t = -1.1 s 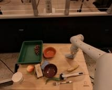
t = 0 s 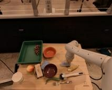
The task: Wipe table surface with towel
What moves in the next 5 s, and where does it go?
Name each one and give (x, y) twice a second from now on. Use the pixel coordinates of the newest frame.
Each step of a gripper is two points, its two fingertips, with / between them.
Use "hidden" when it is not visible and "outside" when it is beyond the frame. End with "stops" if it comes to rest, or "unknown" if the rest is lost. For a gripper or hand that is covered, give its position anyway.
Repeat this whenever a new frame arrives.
blue towel: (65, 64) (71, 62) (70, 58) (66, 58) (64, 59) stops
robot's right gripper: (69, 64)/(68, 64) (74, 62)/(73, 62) (73, 58)/(72, 58) (67, 58)/(67, 58) stops

